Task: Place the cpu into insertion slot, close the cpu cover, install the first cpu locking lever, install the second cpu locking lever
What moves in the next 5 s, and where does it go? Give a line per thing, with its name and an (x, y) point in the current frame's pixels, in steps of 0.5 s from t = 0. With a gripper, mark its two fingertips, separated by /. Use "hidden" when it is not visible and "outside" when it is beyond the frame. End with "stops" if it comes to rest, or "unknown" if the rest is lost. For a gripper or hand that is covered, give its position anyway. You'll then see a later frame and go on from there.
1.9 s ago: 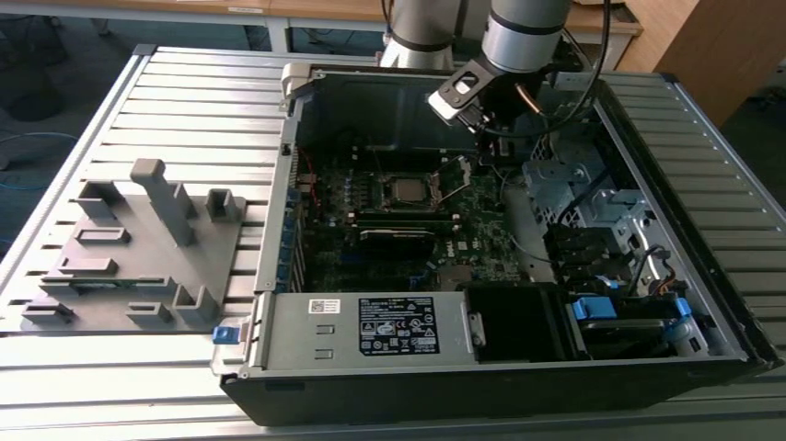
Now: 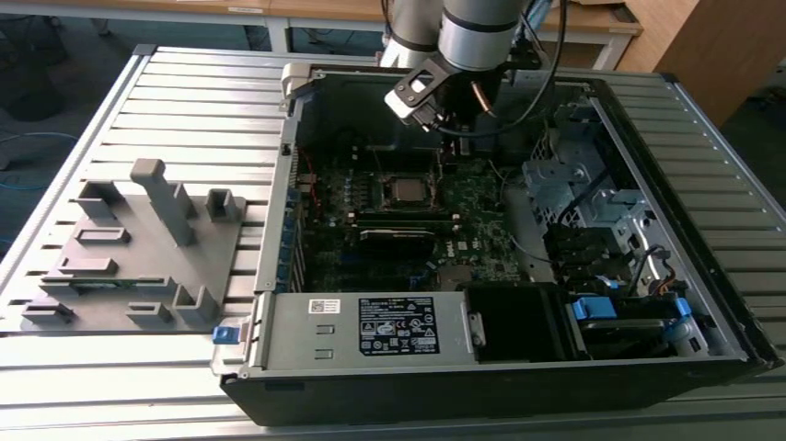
gripper: (450, 171)/(450, 171) (442, 171)/(442, 171) (437, 171)/(437, 171) stops

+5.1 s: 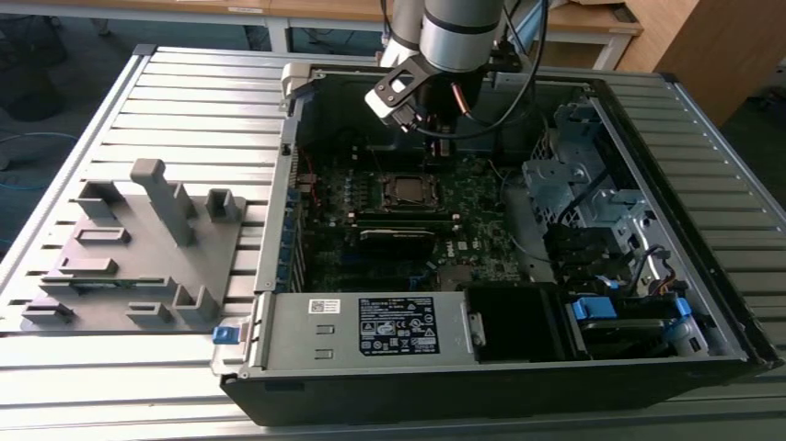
gripper: (432, 172)/(432, 172) (432, 172)/(432, 172) (432, 173)/(432, 173) (428, 174)/(428, 174) (425, 177)/(425, 177) (422, 179)/(422, 179) stops

